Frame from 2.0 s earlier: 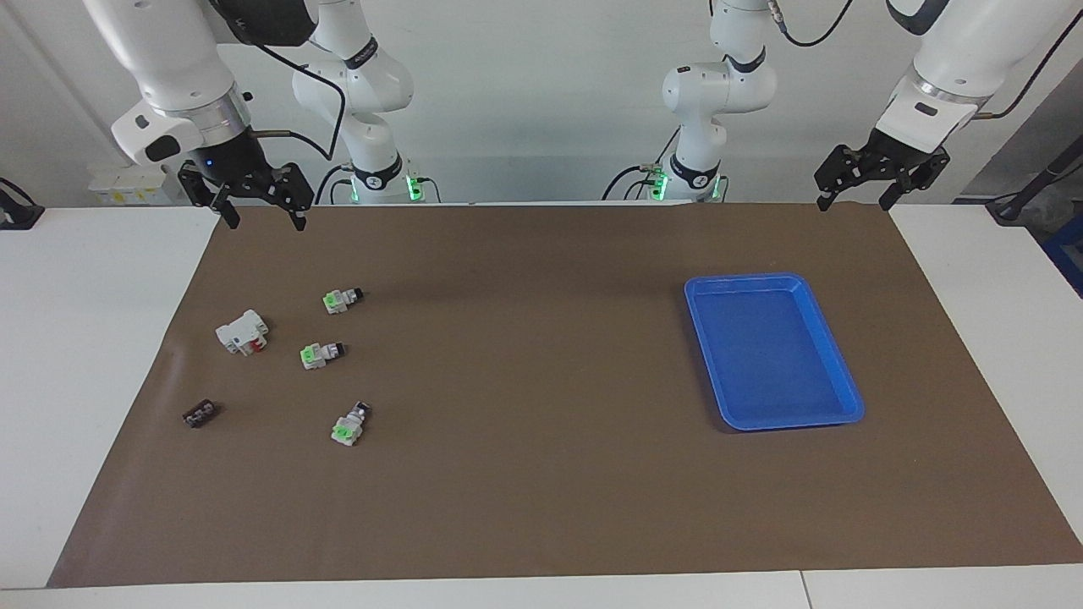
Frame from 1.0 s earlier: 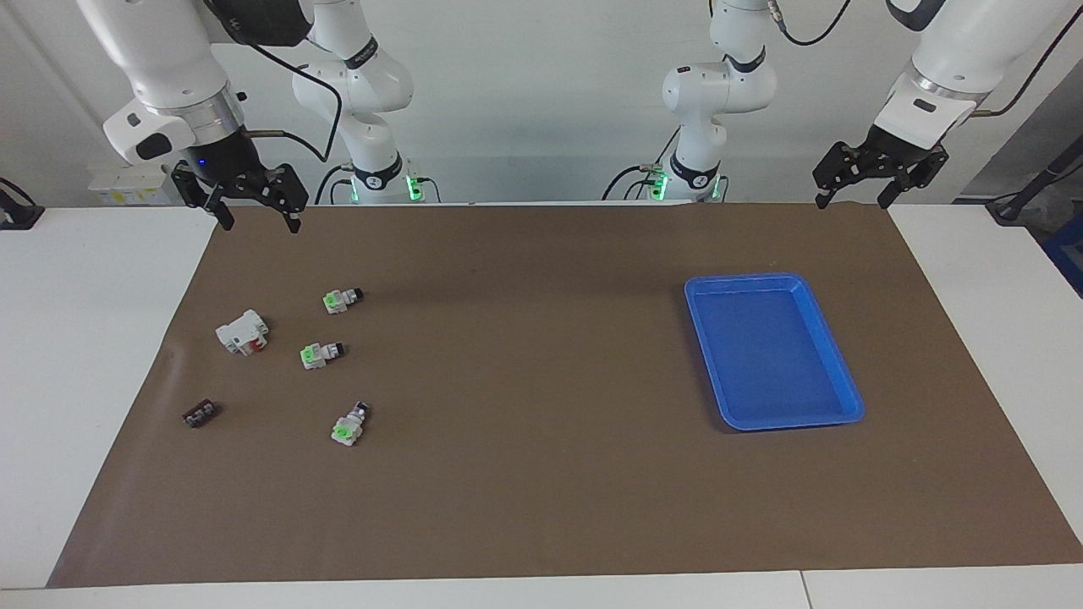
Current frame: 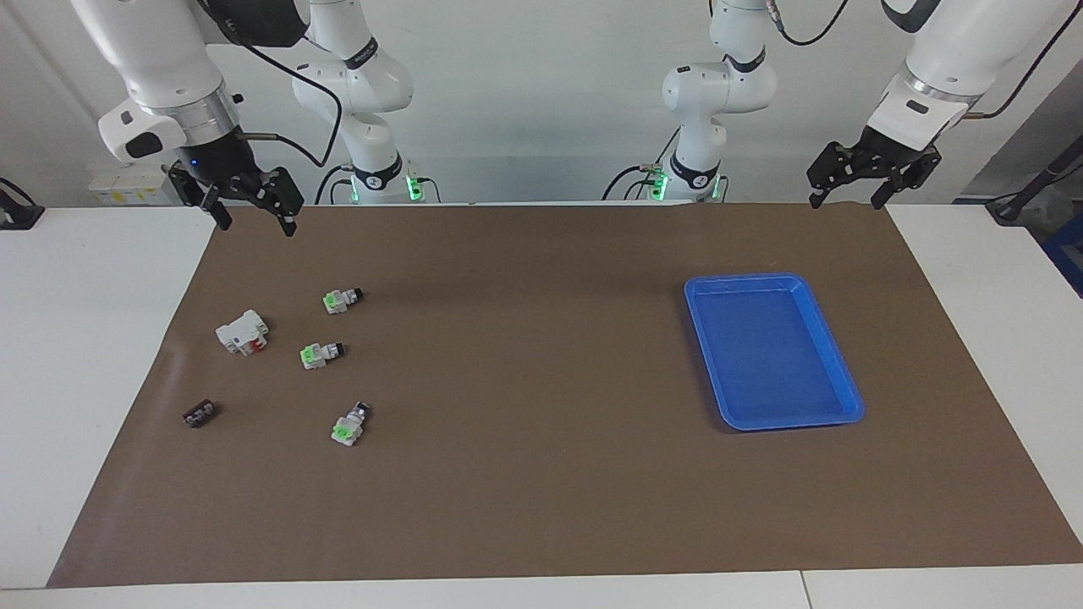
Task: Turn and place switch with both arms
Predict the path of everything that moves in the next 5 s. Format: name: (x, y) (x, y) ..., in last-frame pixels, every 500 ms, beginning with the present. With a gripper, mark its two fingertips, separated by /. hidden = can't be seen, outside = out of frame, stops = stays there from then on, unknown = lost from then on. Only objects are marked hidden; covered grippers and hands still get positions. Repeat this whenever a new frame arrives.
green and white rotary switch: (342, 299) (342, 299) (342, 299) (342, 299) (342, 299) (342, 299) (342, 299) (345, 298) (357, 290) (394, 274) (478, 262)
robot's right gripper: (231, 227)/(291, 232) (257, 229)/(318, 226) (238, 222)/(301, 216) (260, 230)/(295, 256) (281, 232)/(283, 271) (309, 266)/(318, 302) (326, 276)/(338, 310) (329, 282)/(341, 315) (349, 291)/(354, 307) (380, 272)/(382, 290) (460, 254)/(458, 275)

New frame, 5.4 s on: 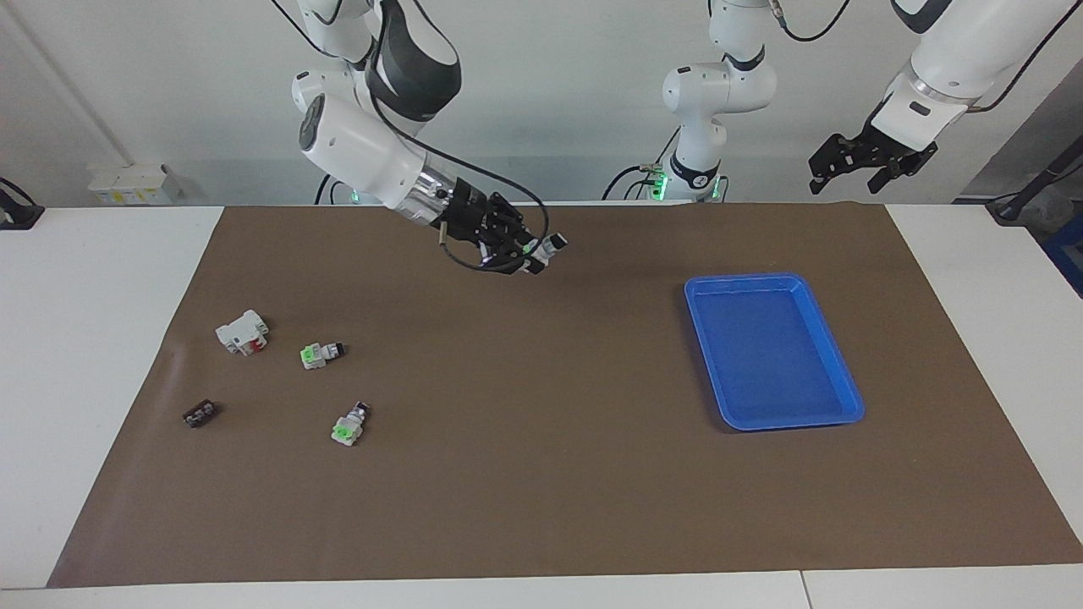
green and white rotary switch: (543, 252) (626, 209) (638, 205) stops
robot's left gripper: (819, 188)/(873, 187) (770, 188)/(803, 178) (688, 194)/(716, 172) (684, 219)/(697, 195) (663, 202)/(665, 199) stops
robot's right gripper: (558, 247)/(560, 265) (619, 211)/(624, 227) (630, 208)/(633, 226) stops

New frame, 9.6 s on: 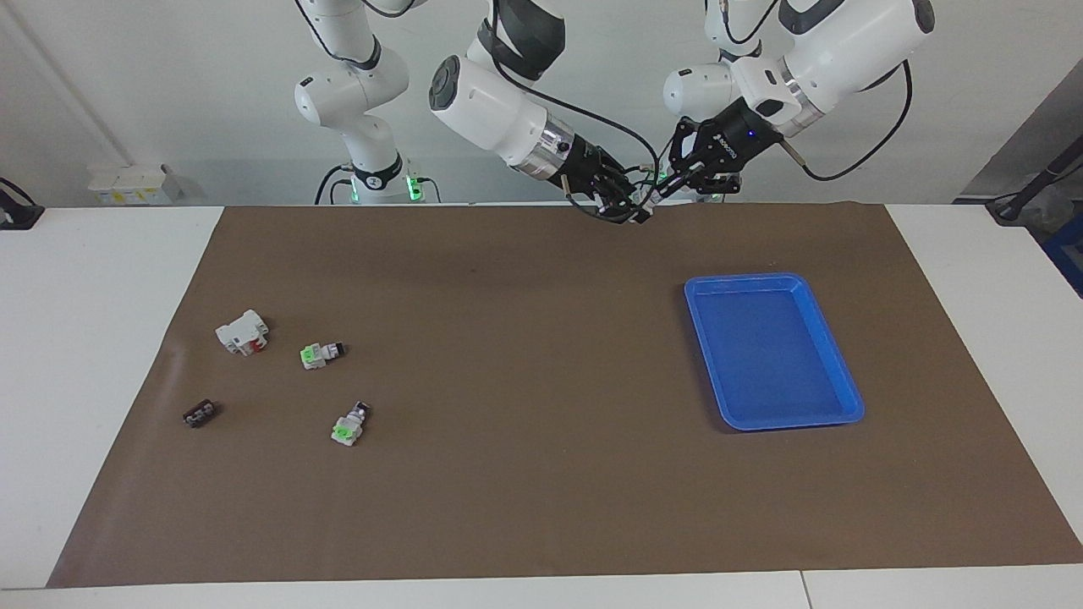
green and white rotary switch: (650, 200) (653, 203) (682, 227) (724, 257) (744, 290) (740, 296) stops
robot's left gripper: (665, 189)/(669, 193) (681, 191)/(685, 195) (705, 214)/(710, 218) (740, 246)/(745, 249) (757, 275)/(762, 278) (756, 292)/(760, 295) (747, 286)/(756, 293) (742, 269)/(785, 293) (757, 254)/(808, 265) (782, 253)/(836, 256) (801, 228)/(859, 233)
robot's right gripper: (643, 201)/(647, 218) (630, 198)/(635, 230) (603, 195)/(614, 228) (513, 224)/(547, 240) (378, 265)/(428, 271) (254, 245)/(310, 251) (221, 222)/(281, 232) (228, 225)/(288, 235) (227, 225)/(288, 234) (230, 208)/(291, 213) (229, 204)/(290, 210)

